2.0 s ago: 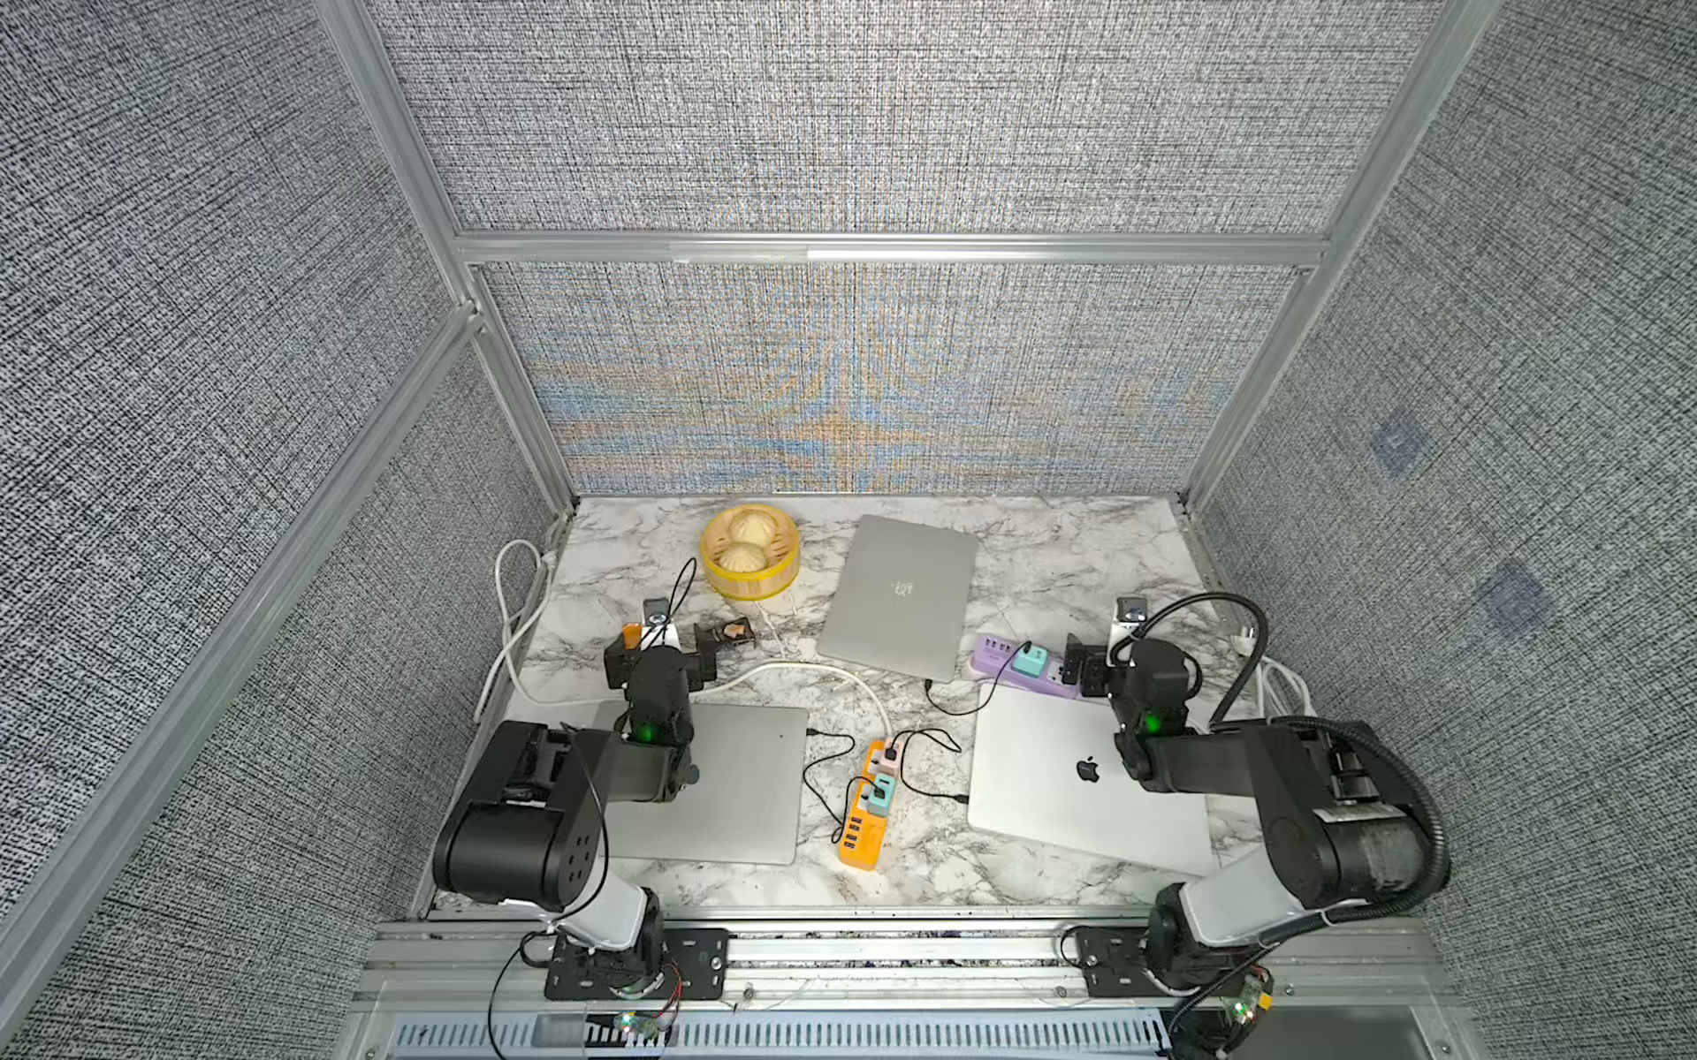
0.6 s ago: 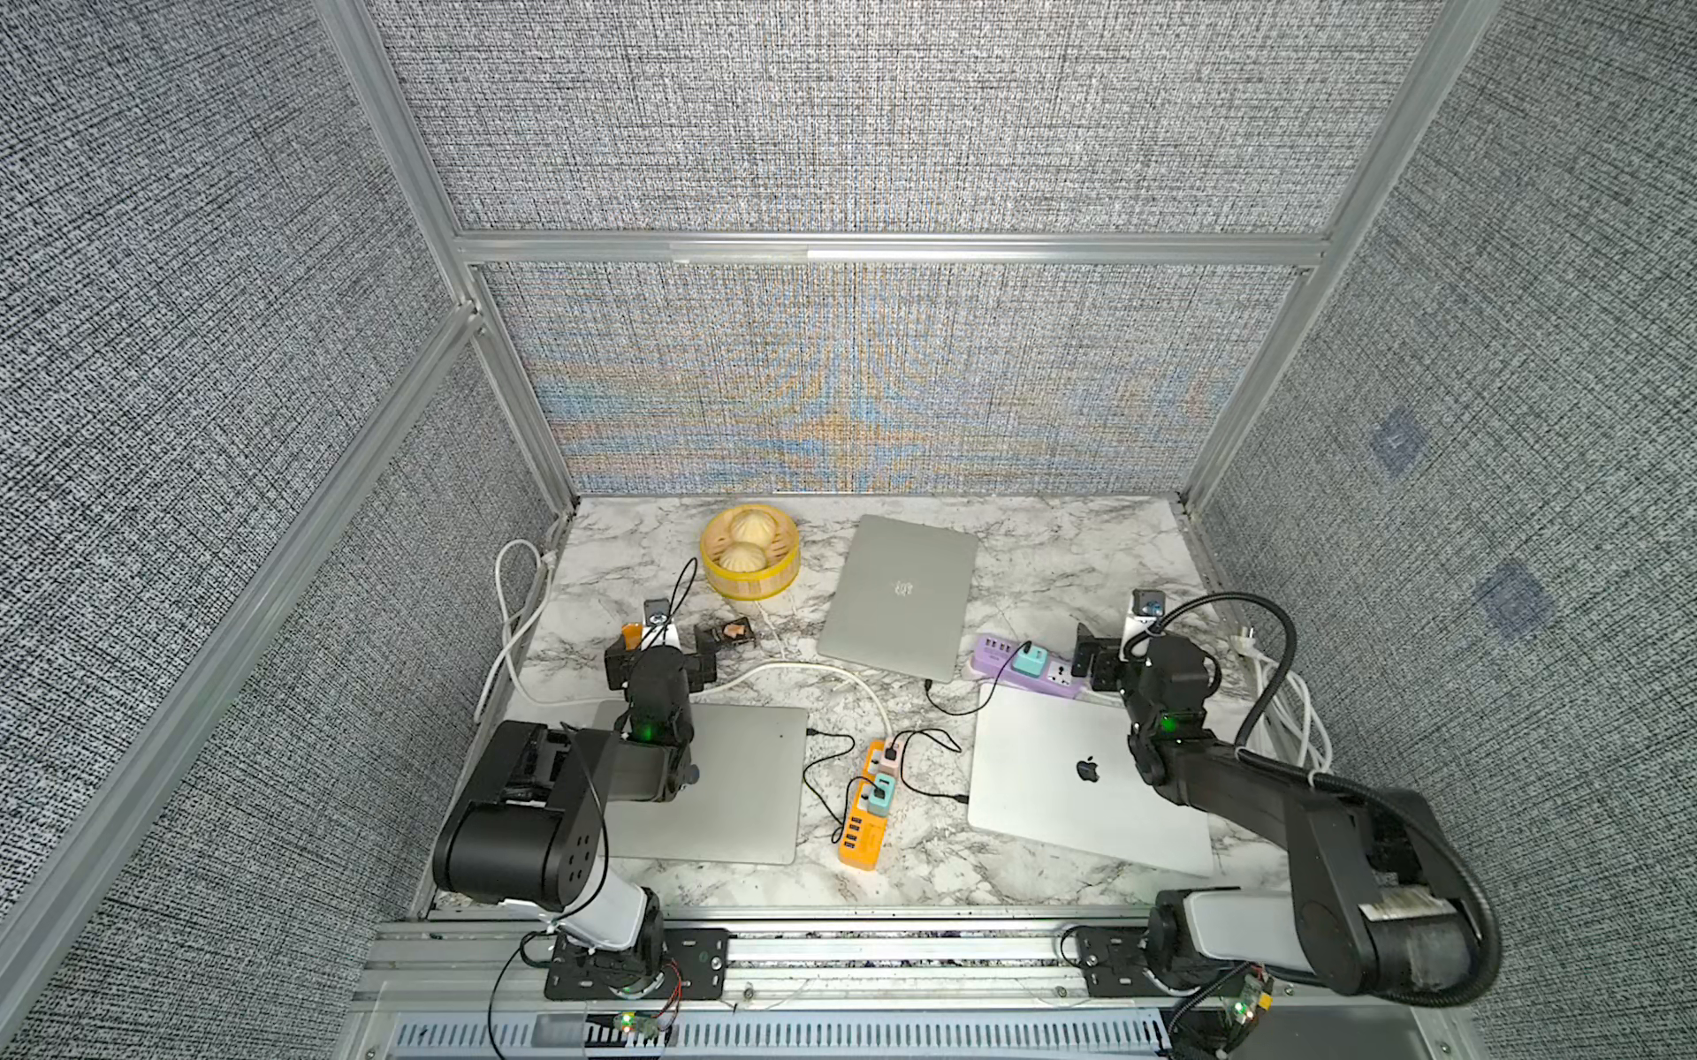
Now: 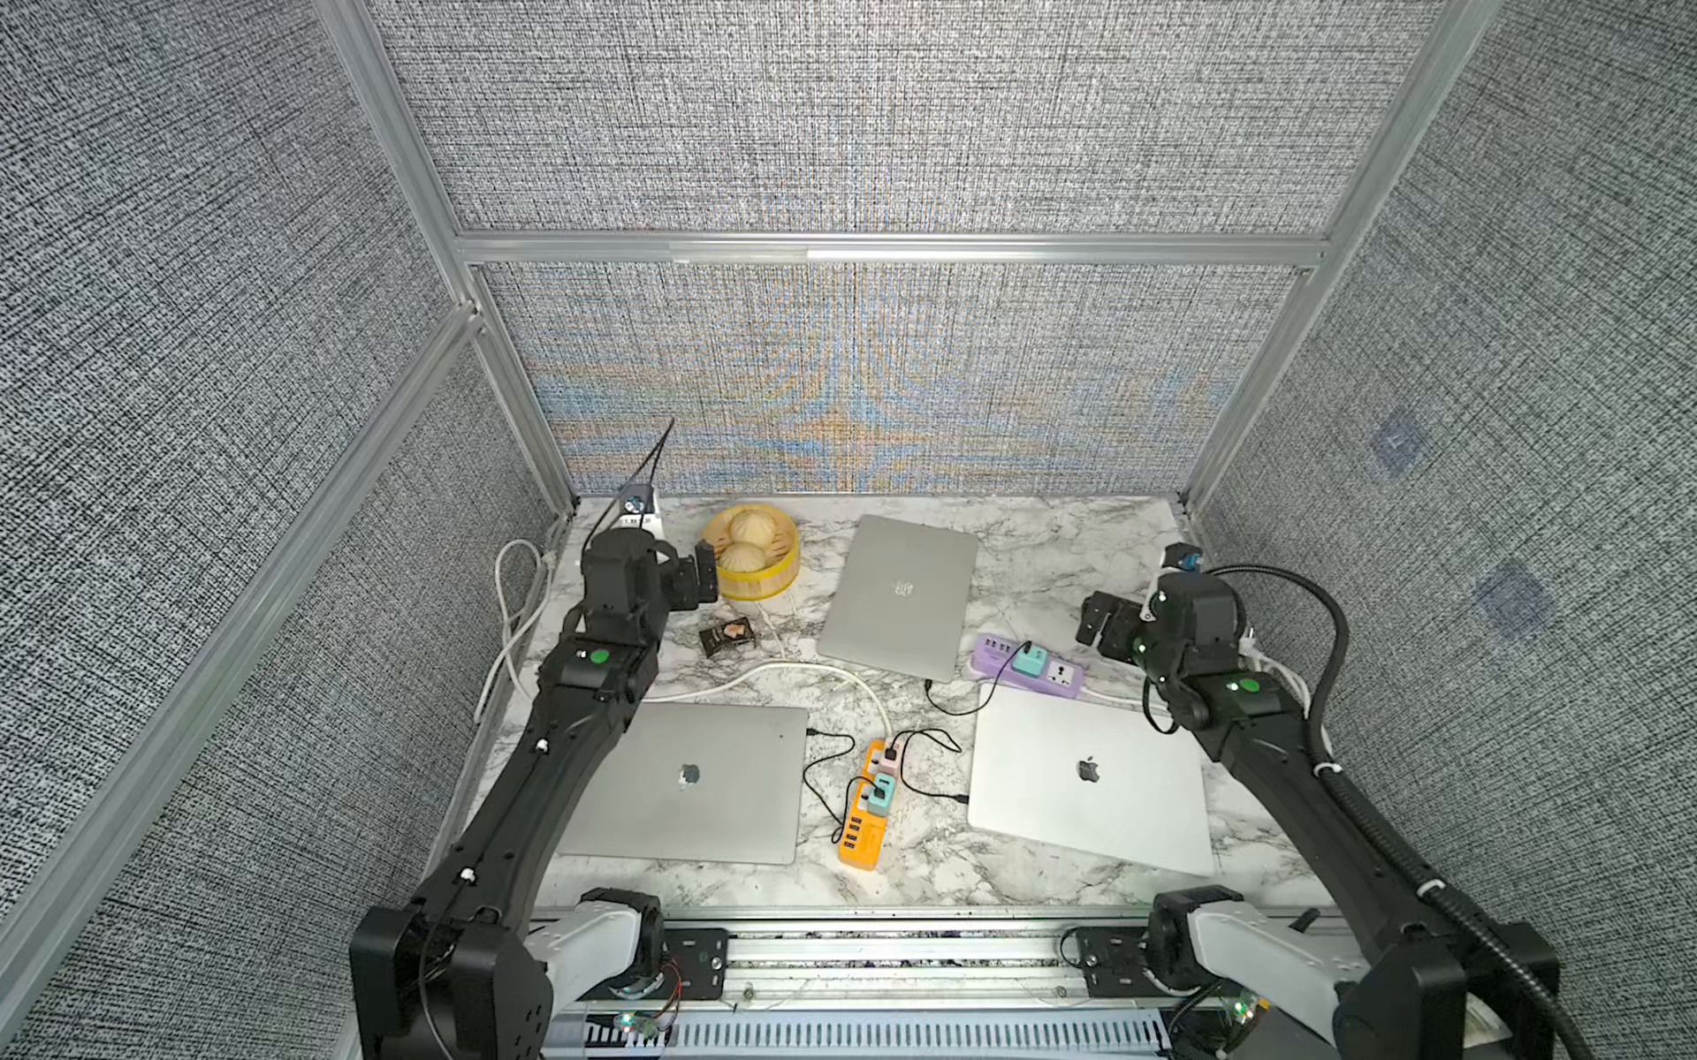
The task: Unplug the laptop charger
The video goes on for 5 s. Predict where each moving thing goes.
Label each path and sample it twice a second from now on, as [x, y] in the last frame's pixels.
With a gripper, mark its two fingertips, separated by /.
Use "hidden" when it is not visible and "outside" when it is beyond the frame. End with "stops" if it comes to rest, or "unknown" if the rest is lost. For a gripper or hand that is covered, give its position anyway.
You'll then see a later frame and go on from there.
robot's left gripper: [625, 549]/[701, 545] [749, 626]/[804, 612] [828, 630]/[862, 610] [866, 633]/[892, 609] [877, 643]/[901, 618] stops
robot's right gripper: [1087, 602]/[1155, 623] [1007, 585]/[1074, 597] [927, 646]/[978, 653] [927, 680]/[960, 688] [926, 687]/[945, 692] [921, 685]/[937, 689] [924, 690]/[938, 693] [926, 684]/[935, 686] [928, 693]/[933, 694] [920, 687]/[935, 691] [919, 636]/[954, 644]

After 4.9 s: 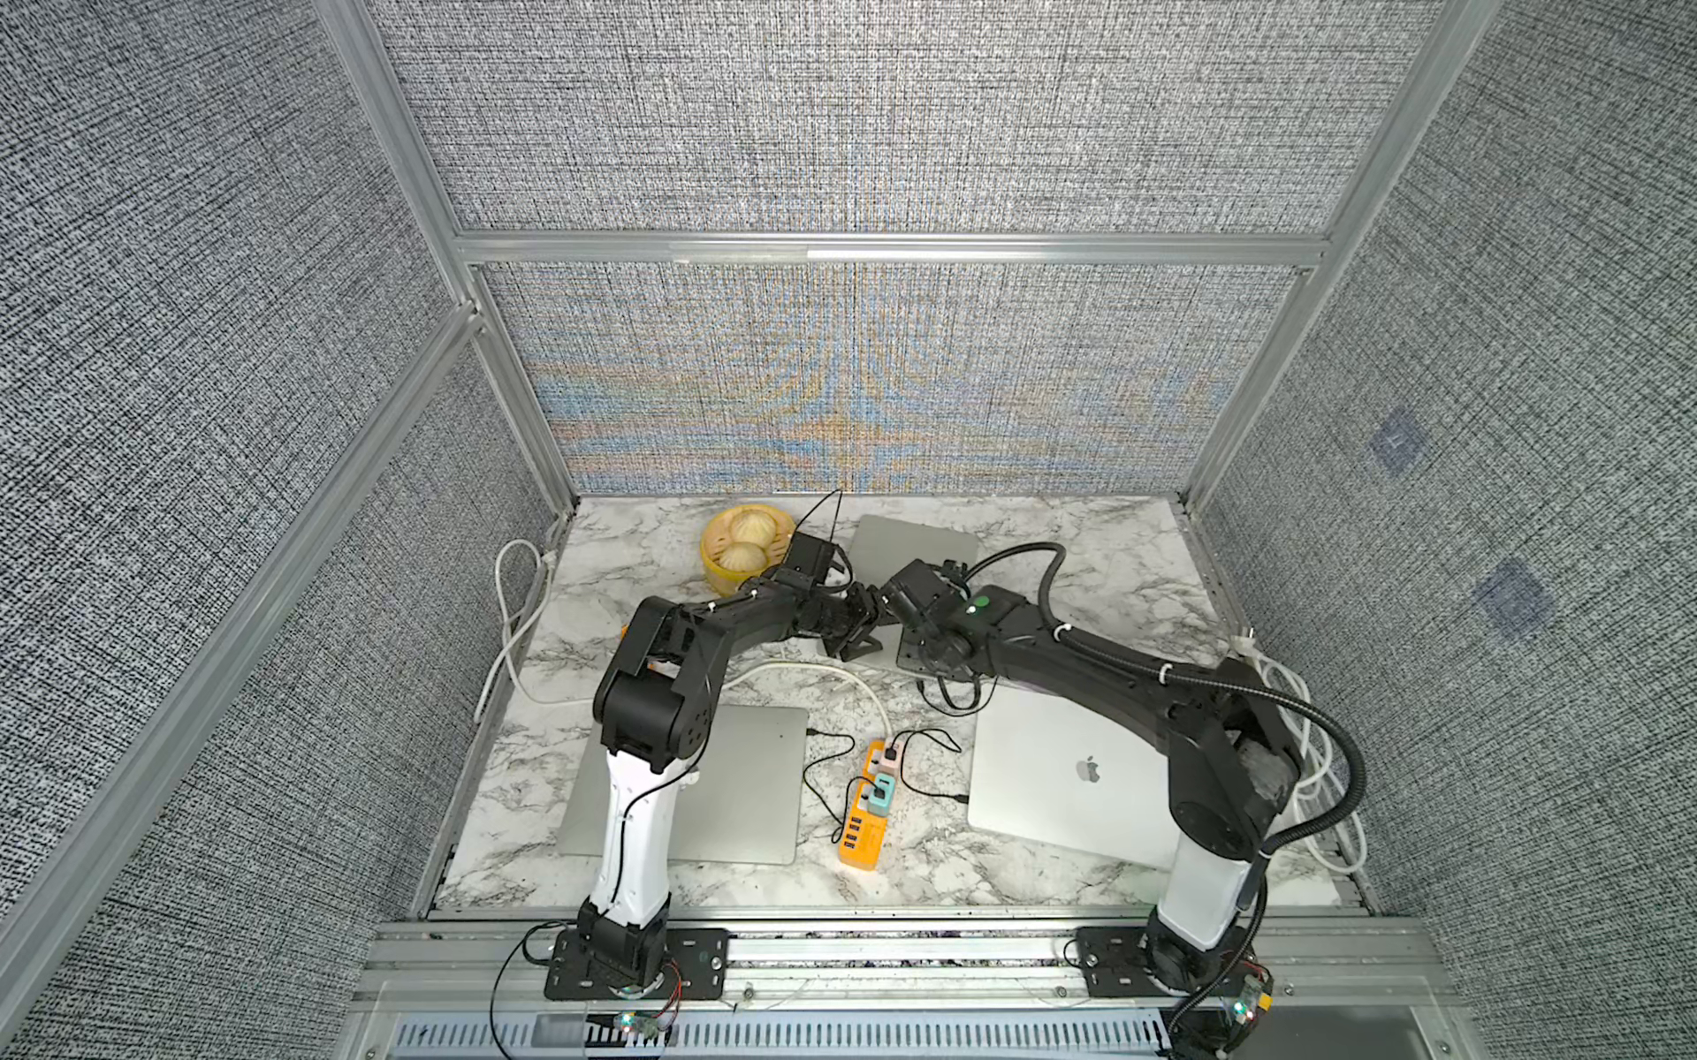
robot's left gripper: [883, 644]/[906, 619] [921, 629]/[938, 616] [957, 636]/[976, 625] [964, 644]/[983, 637] [966, 653]/[985, 648] stops
robot's right gripper: [917, 650]/[944, 656] [991, 608]/[1048, 629] [1026, 629]/[1080, 653] [1030, 637]/[1082, 664] [1025, 634]/[1075, 661] [1020, 639]/[1065, 664] [1018, 652]/[1049, 669] stops

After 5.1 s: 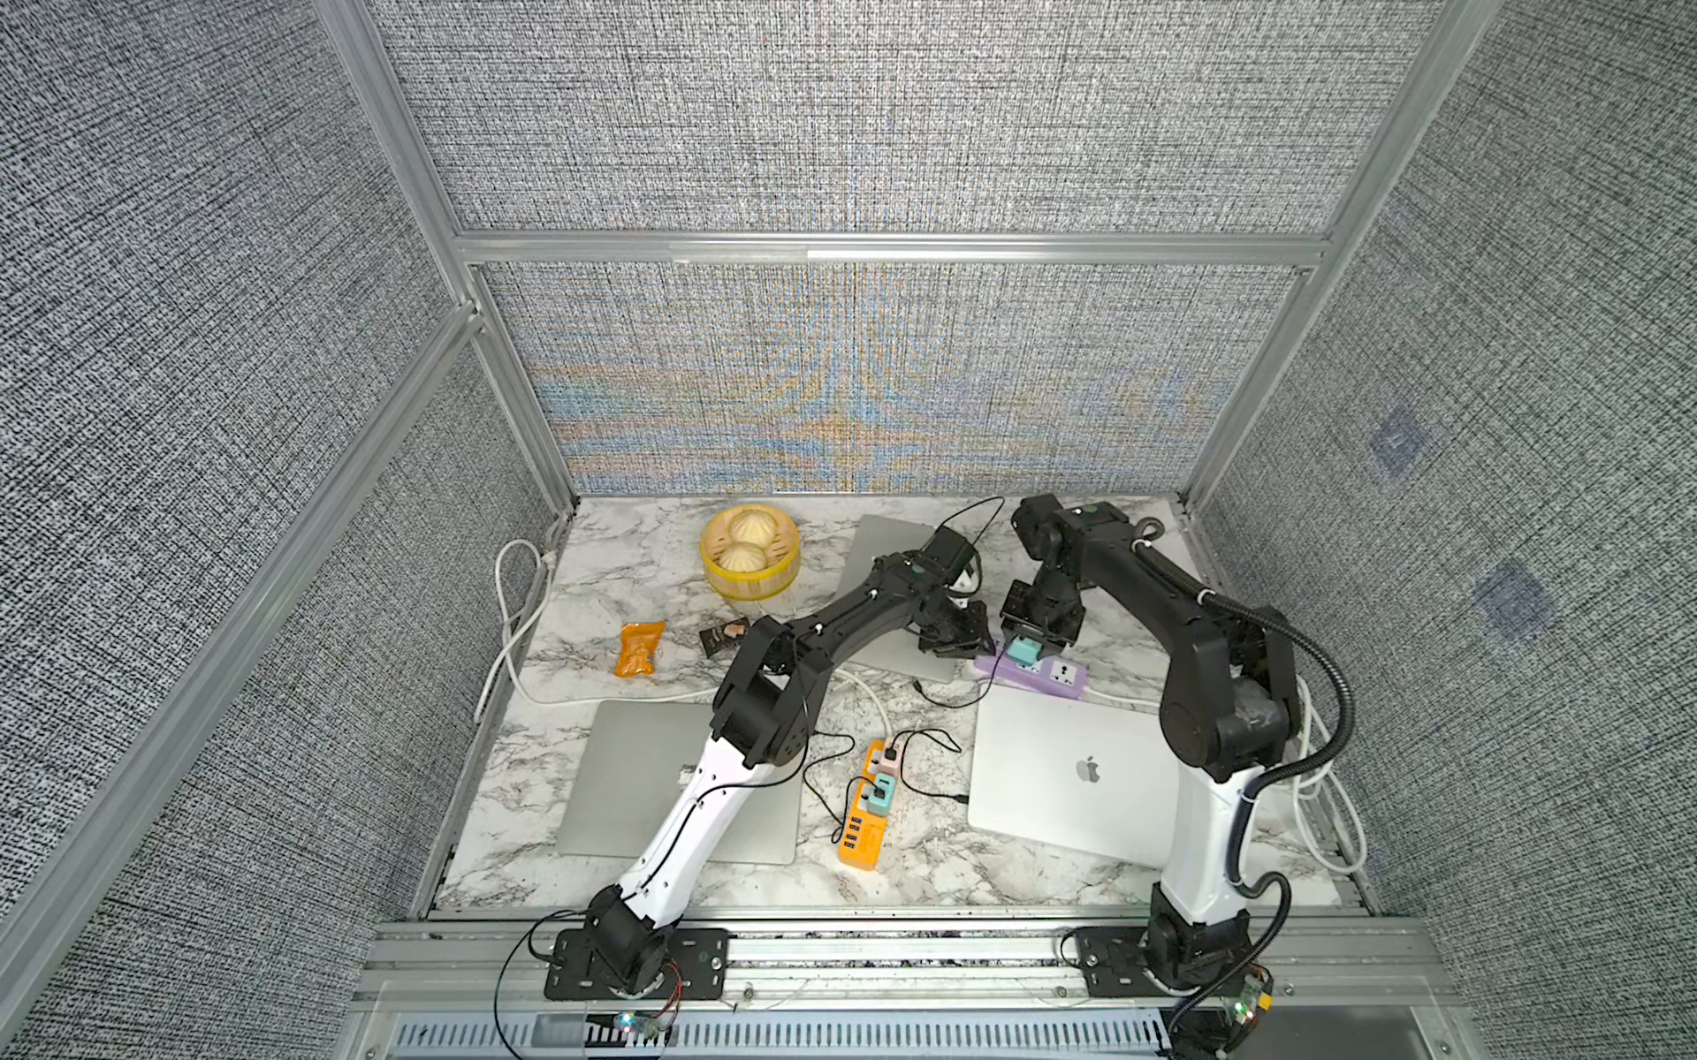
teal charger with black cable: [1023, 649] [1042, 616] [1079, 546] hidden hidden hidden hidden [1106, 638] stops
robot's left gripper: [974, 660]/[991, 658] [968, 631]/[986, 629] [938, 605]/[957, 602] [928, 617]/[947, 614] [928, 621]/[946, 617] [926, 624]/[944, 620] [927, 622]/[945, 618] [919, 614]/[940, 610] [886, 629]/[909, 628] [918, 678]/[938, 699] [975, 769]/[978, 802]
robot's right gripper: [1011, 645]/[1036, 655] [1027, 611]/[1053, 622] [1072, 537]/[1097, 549] [1095, 552]/[1120, 561] [1090, 593]/[1115, 600] [1088, 608]/[1112, 615] [1093, 624]/[1124, 633] [1095, 614]/[1133, 626] [1062, 625]/[1102, 641] [1035, 706]/[1069, 733] [1022, 734]/[1047, 763]

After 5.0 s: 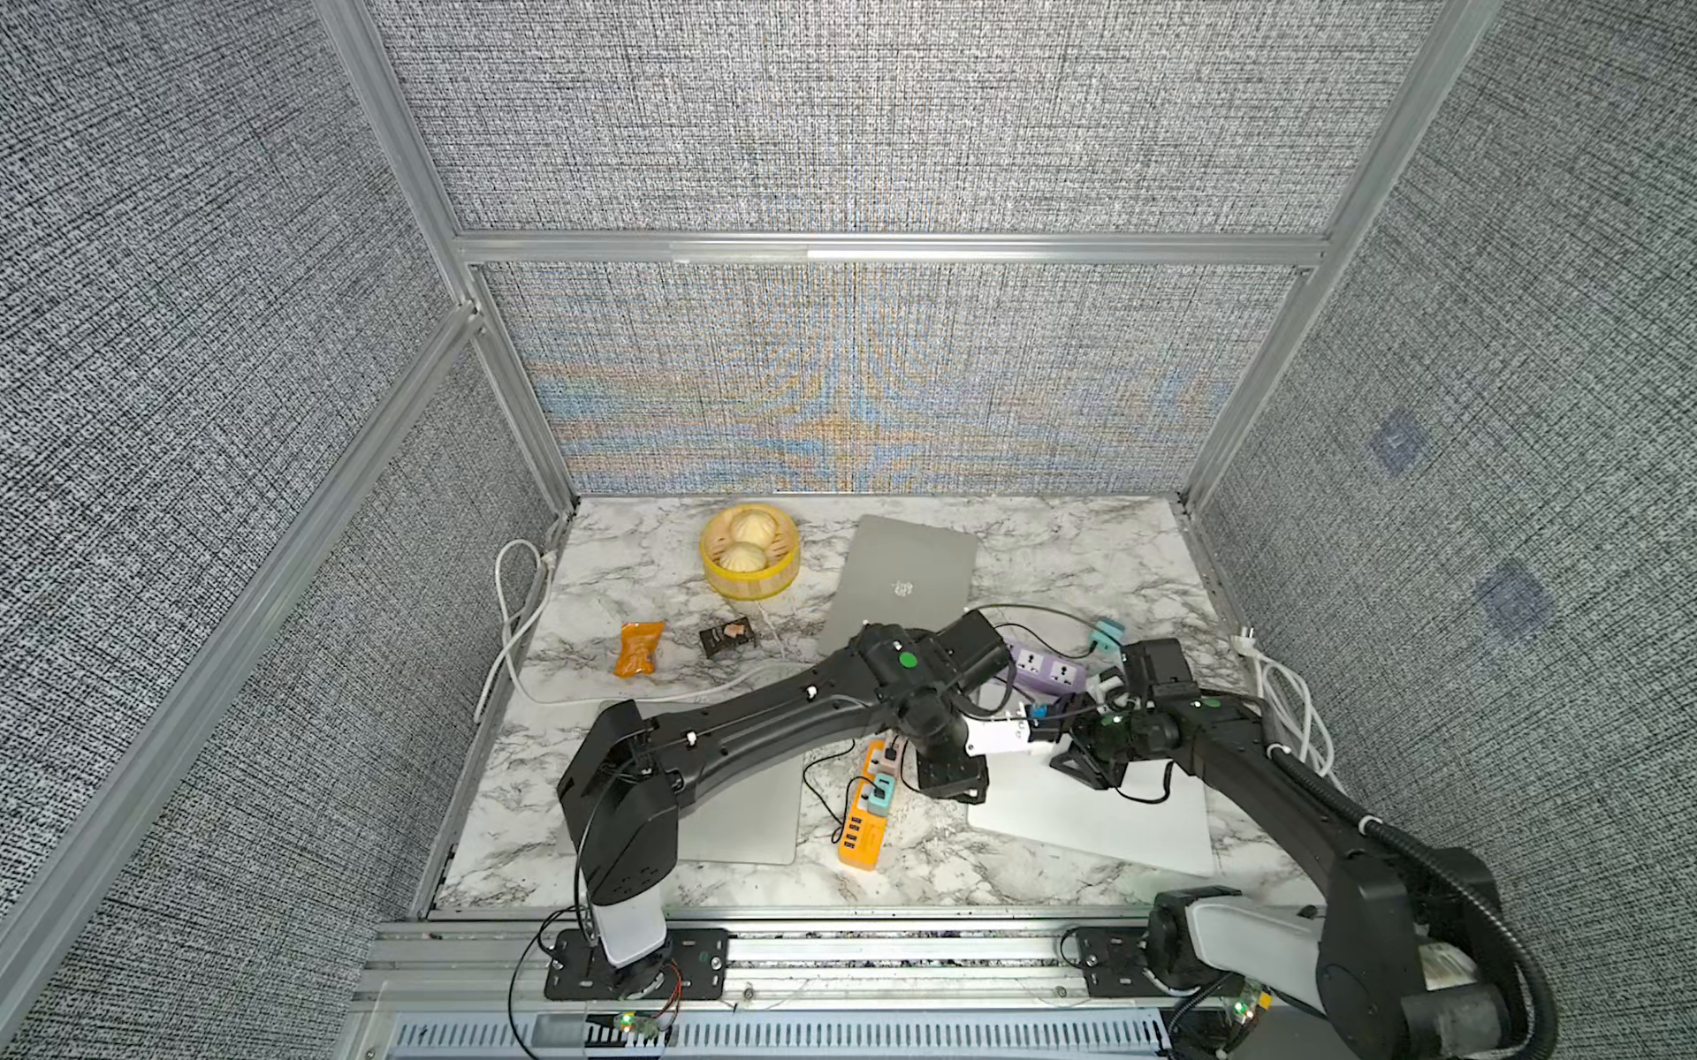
robot's left gripper: [974, 766]/[978, 798] [970, 782]/[969, 809] [969, 777]/[968, 801] [965, 784]/[962, 806] [963, 794]/[960, 810] [961, 795]/[960, 806] [958, 795]/[958, 799] [973, 779]/[972, 789] [1000, 734]/[1001, 755] [915, 693]/[930, 705] [818, 753]/[832, 753]
robot's right gripper: [1023, 732]/[1048, 762] [1020, 753]/[1038, 780] [1018, 756]/[1032, 780] [1020, 760]/[1031, 784] [1027, 761]/[1038, 785] [1025, 766]/[1035, 790] [1026, 768]/[1035, 792] [1032, 766]/[1042, 790] [1045, 745]/[1062, 764] [1006, 750]/[1030, 741] [944, 811]/[961, 777]

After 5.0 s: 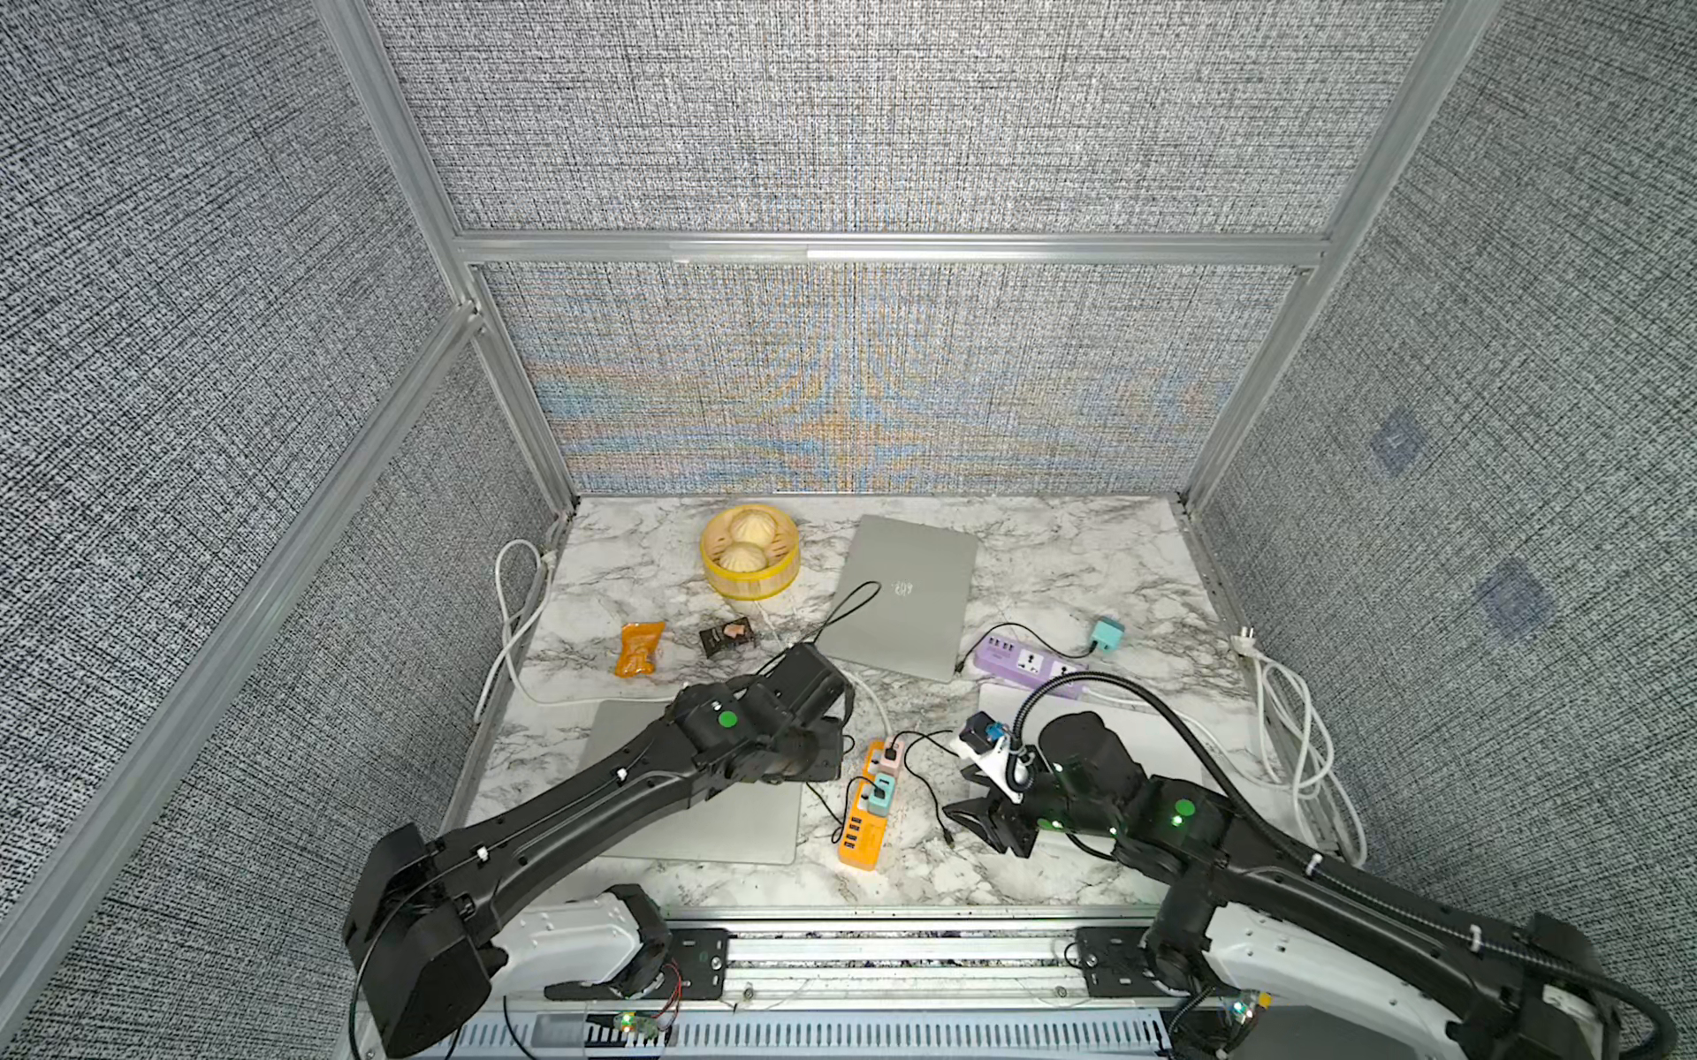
pink charger with black cable: [888, 761] [888, 761] [888, 761] [888, 761] [891, 761] [893, 758] [902, 738] [927, 689] [933, 692] [942, 725] hidden
robot's left gripper: [818, 753]/[832, 753] [834, 789]/[842, 787] [846, 809]/[859, 806] [846, 821]/[860, 818] [847, 820]/[860, 818] [846, 823]/[859, 821] [850, 824]/[864, 823] [846, 789]/[859, 788] [818, 768]/[832, 766] [785, 771]/[799, 768] [770, 774]/[784, 771]
robot's right gripper: [944, 811]/[961, 777] [910, 784]/[927, 750] [898, 775]/[914, 742] [891, 774]/[907, 740] [884, 773]/[899, 738] [887, 767]/[896, 744] [887, 749]/[897, 726] [920, 681]/[933, 659] [921, 699]/[933, 677] [933, 740]/[941, 715] [938, 750]/[945, 726]

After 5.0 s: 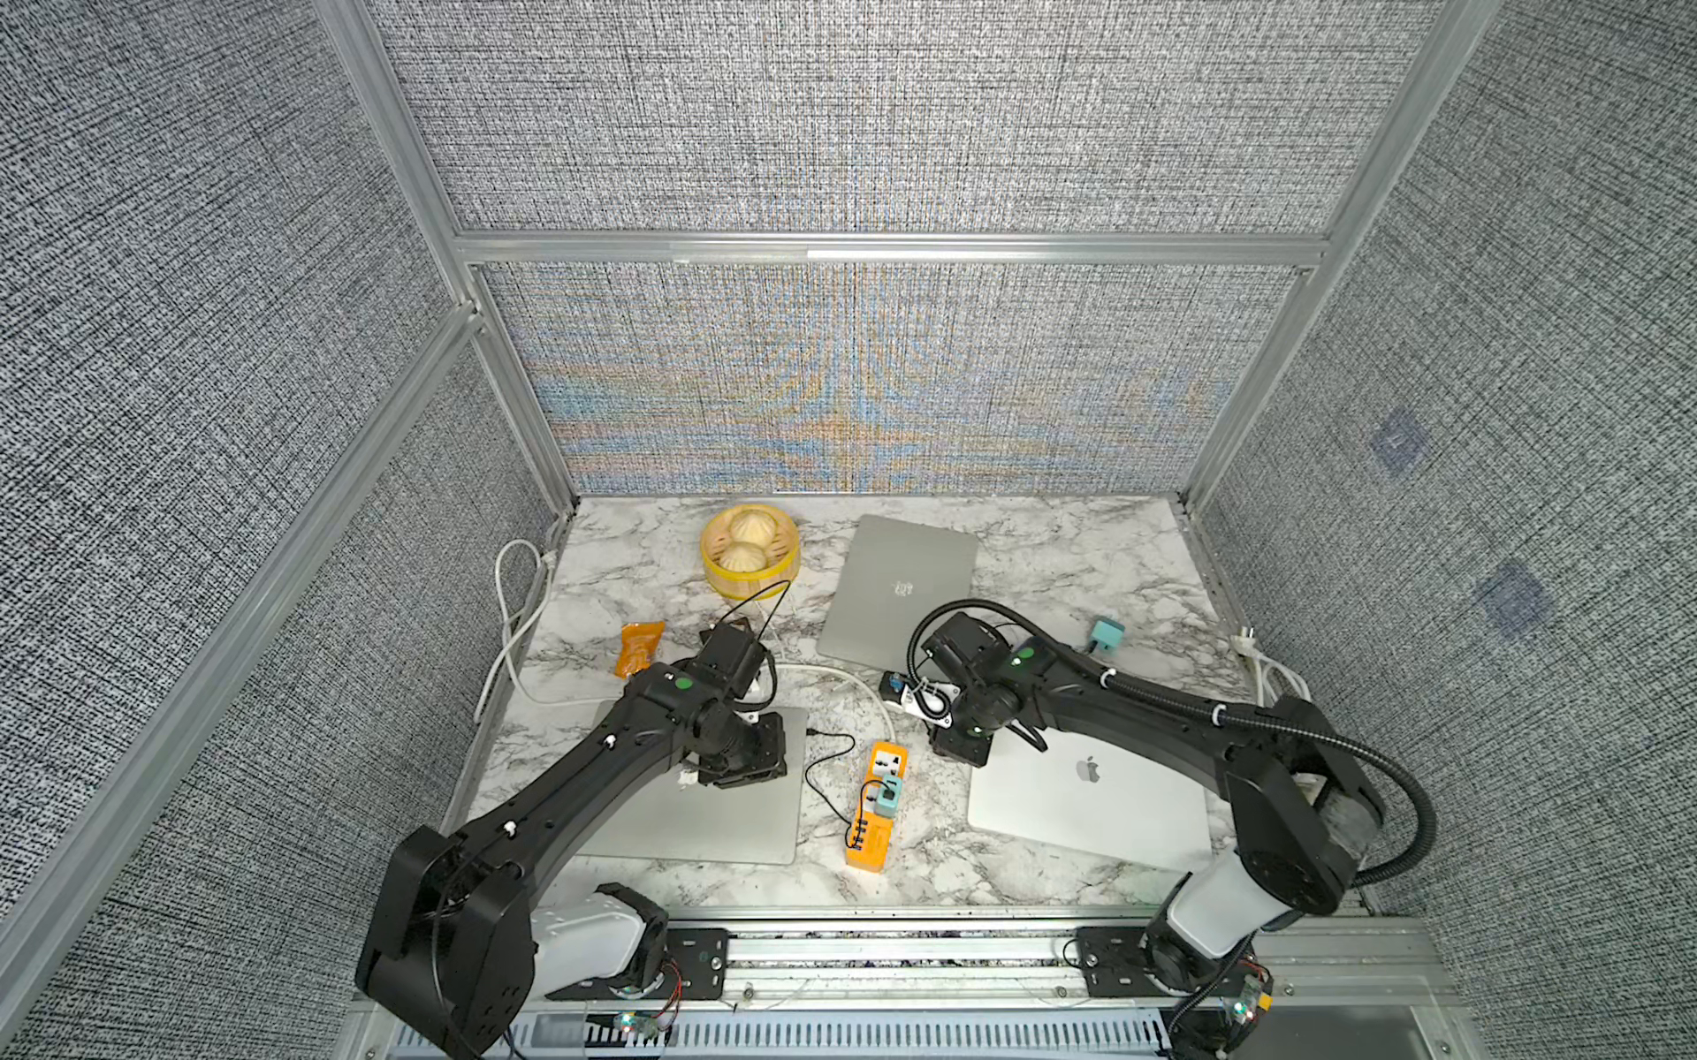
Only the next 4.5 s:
robot's right gripper: [938, 750]/[945, 726] [925, 737]/[934, 714] [940, 746]/[948, 723] [930, 741]/[944, 704] [883, 737]/[897, 701] [827, 729]/[836, 703] [822, 740]/[827, 723] stops

